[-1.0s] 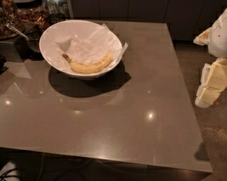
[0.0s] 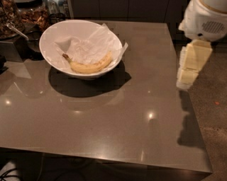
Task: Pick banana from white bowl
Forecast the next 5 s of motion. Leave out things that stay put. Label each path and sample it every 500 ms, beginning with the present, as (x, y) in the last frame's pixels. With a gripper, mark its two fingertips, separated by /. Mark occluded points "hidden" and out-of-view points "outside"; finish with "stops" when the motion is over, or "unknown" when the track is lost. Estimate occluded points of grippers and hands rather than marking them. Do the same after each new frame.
robot gripper: (183, 87)/(181, 76) (162, 71)/(161, 61) (156, 68)/(155, 58) (127, 53)/(127, 44) (98, 45)/(98, 37) (93, 48)/(93, 40) (90, 50)/(91, 42) (92, 54)/(92, 45) (95, 61)/(94, 50) (96, 66)/(95, 53) (97, 69)/(96, 56)

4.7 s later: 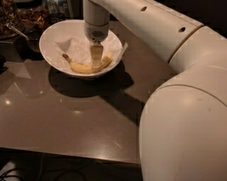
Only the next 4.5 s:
yellow banana: (89, 67) (89, 67) (89, 67) (89, 67) (91, 65) (92, 66) (93, 62) (95, 58) stops
robot gripper: (96, 68)/(96, 54) (97, 70)/(97, 56) (98, 72)/(98, 58) (100, 73)/(99, 60) (100, 71)/(99, 62) (101, 71)/(100, 62) (101, 69)/(101, 59) (103, 65)/(103, 55) (106, 66)/(105, 54) (108, 68)/(106, 54)

